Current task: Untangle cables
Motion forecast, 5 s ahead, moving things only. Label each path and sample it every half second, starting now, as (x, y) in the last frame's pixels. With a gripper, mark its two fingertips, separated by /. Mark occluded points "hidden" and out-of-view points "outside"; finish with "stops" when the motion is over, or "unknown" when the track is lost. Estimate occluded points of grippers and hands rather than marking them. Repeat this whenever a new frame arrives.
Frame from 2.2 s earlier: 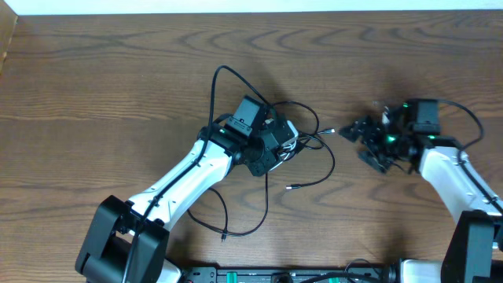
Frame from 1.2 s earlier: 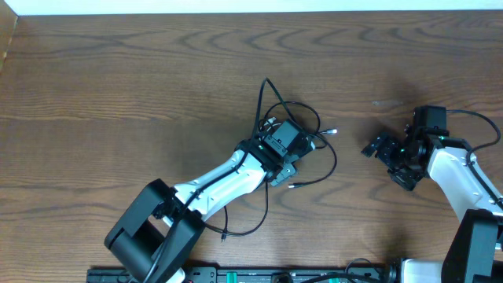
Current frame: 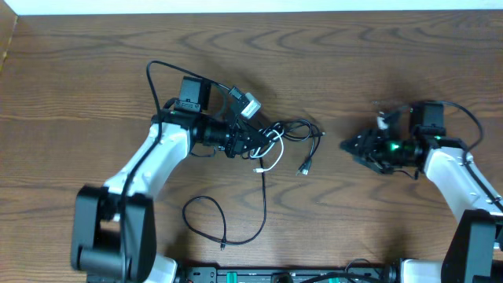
black cable: (263, 165) (259, 167) (256, 168) (253, 170) (254, 170) (255, 169) (259, 165) (262, 161) stops
white cable: (268, 148) (269, 145) (270, 142) (272, 140) (274, 140) (278, 140) (286, 141) (293, 143) (295, 143) (293, 141) (284, 135)
robot's left gripper: (268, 141)/(268, 141) (276, 140)/(276, 140) (274, 123)/(274, 123) (274, 123)/(274, 123) (274, 122)/(274, 121) (273, 123)/(276, 119) (274, 130)/(277, 127) (275, 149)/(283, 149) (279, 152)/(290, 156) (284, 147)/(285, 148) (274, 139)/(275, 139)
robot's right gripper: (340, 145)/(352, 156) (293, 153)/(304, 154) (274, 148)/(280, 143) (264, 141)/(273, 137) (262, 136)/(262, 136) (275, 133)/(275, 133) (281, 137)/(281, 137) (292, 131)/(292, 131) stops

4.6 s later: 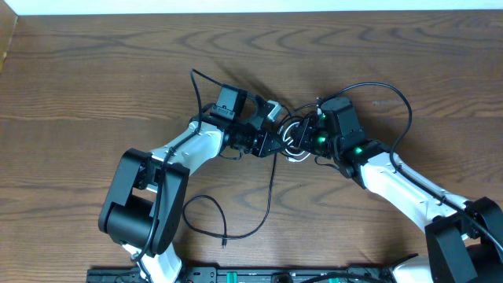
black cable: (263, 160) (260, 157) (260, 156) (272, 159) (279, 162) (278, 163) (278, 164) (278, 164) (278, 164) (276, 165) (270, 164)
white cable: (293, 140) (282, 134) (286, 140) (307, 153) (315, 158) (313, 159) (311, 161) (307, 161) (306, 160) (307, 158) (306, 148)
robot's left gripper: (283, 146)/(284, 147) (267, 136)/(268, 136) (239, 130)/(240, 130) (227, 130)/(227, 130) (230, 128)/(231, 128) (240, 128)/(241, 128) (245, 129)/(245, 129) (247, 129)/(247, 129) (244, 133)/(257, 137) (274, 152)/(292, 168) (277, 137)/(296, 152)
robot's right gripper: (292, 133)/(292, 133) (292, 134)/(292, 134) (307, 146)/(307, 146) (353, 164)/(353, 164) (354, 161)/(363, 167) (327, 150)/(343, 153) (300, 160)/(312, 163) (296, 161)/(304, 163) (304, 154)/(304, 154) (303, 152)/(303, 152) (298, 149)/(298, 149)

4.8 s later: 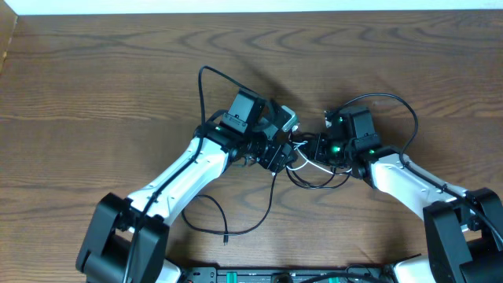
black cable: (275, 165) (261, 163) (248, 160) (242, 153) (231, 153) (233, 153) (237, 153) (255, 163) (261, 168) stops
white cable: (310, 156) (301, 136) (293, 120) (284, 124) (314, 135) (307, 146) (278, 141) (299, 161) (307, 175) stops
robot's left gripper: (277, 142)/(296, 158) (284, 145)/(285, 145) (247, 126)/(248, 126) (219, 124)/(220, 124) (200, 122)/(201, 121) (203, 122)/(204, 121) (221, 121)/(222, 121) (253, 128)/(254, 128) (263, 134)/(265, 134) stops
robot's right gripper: (302, 148)/(302, 148) (293, 149)/(293, 149) (303, 129)/(303, 129) (349, 128)/(349, 128) (414, 149)/(414, 149) (412, 167)/(414, 169) (386, 156)/(408, 167) (337, 132)/(349, 131) (297, 146)/(308, 138) (283, 140)/(293, 127) (285, 140)/(290, 134)

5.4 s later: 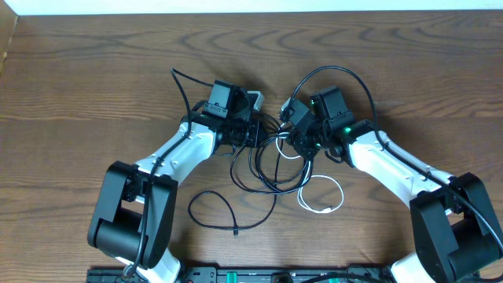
black cable: (263, 169) (263, 169) (263, 169) (263, 168) (264, 166) (264, 166) (264, 166) (263, 166) (265, 165) (257, 159) (249, 155)
white cable: (307, 175) (306, 174) (306, 174) (304, 171) (302, 168) (301, 167) (300, 167) (300, 167) (303, 160) (290, 144) (276, 131)
robot's left gripper: (264, 135)/(267, 135) (264, 135)/(267, 135) (264, 135)/(267, 135) (264, 134)/(266, 135) (259, 132)/(261, 132) (258, 132)/(261, 132) (258, 132)/(261, 132) (259, 132)/(261, 132) (259, 131)/(261, 132) (245, 130)/(248, 130) (224, 126)/(227, 125)
robot's right gripper: (287, 140)/(293, 133) (292, 141)/(292, 140) (296, 147)/(301, 141) (297, 140)/(297, 140) (307, 124)/(307, 124) (296, 136)/(310, 124) (280, 137)/(292, 121) (280, 132)/(280, 132) (295, 111)/(295, 111) (357, 107)/(357, 107) (354, 122)/(373, 114)

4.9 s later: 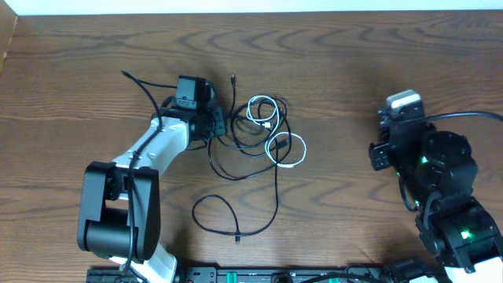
black cable: (247, 154) (261, 159) (272, 164) (277, 167) stops
white cable: (274, 130) (292, 138) (307, 148) (312, 153) stops
robot's left gripper: (220, 125)/(223, 125) (244, 129)/(247, 129) (267, 136)/(270, 136) stops
robot's right gripper: (369, 115)/(379, 111) (319, 130)/(338, 121) (303, 129)/(315, 128) (317, 139)/(329, 140) (314, 130)/(327, 130) (305, 133)/(314, 136) (311, 139)/(314, 143) (312, 137)/(317, 143) (312, 137)/(315, 142) (311, 140)/(314, 145) (310, 135)/(310, 135)

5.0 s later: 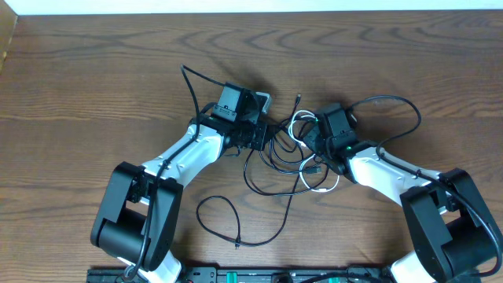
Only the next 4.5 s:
black cable: (277, 167) (276, 166) (274, 165) (272, 163) (270, 161) (270, 161) (269, 159) (248, 149) (232, 145) (229, 145)
white cable: (312, 152) (307, 144) (307, 144) (309, 149) (310, 155) (324, 149) (346, 146) (350, 146) (346, 157) (327, 154)
robot's left gripper: (267, 135)/(271, 136) (267, 134)/(271, 136) (267, 135)/(271, 136) (262, 133)/(266, 134) (256, 131)/(260, 132) (256, 131)/(260, 132) (252, 132)/(257, 133) (211, 129)/(215, 128) (184, 134)/(192, 128) (184, 134)/(192, 128)
robot's right gripper: (310, 135)/(310, 135) (296, 116)/(296, 116) (300, 123)/(300, 123) (310, 135)/(310, 135) (343, 130)/(343, 130) (368, 128)/(368, 128) (415, 128)/(415, 128) (442, 146)/(442, 146) (453, 171)/(453, 171) (445, 161)/(455, 192)

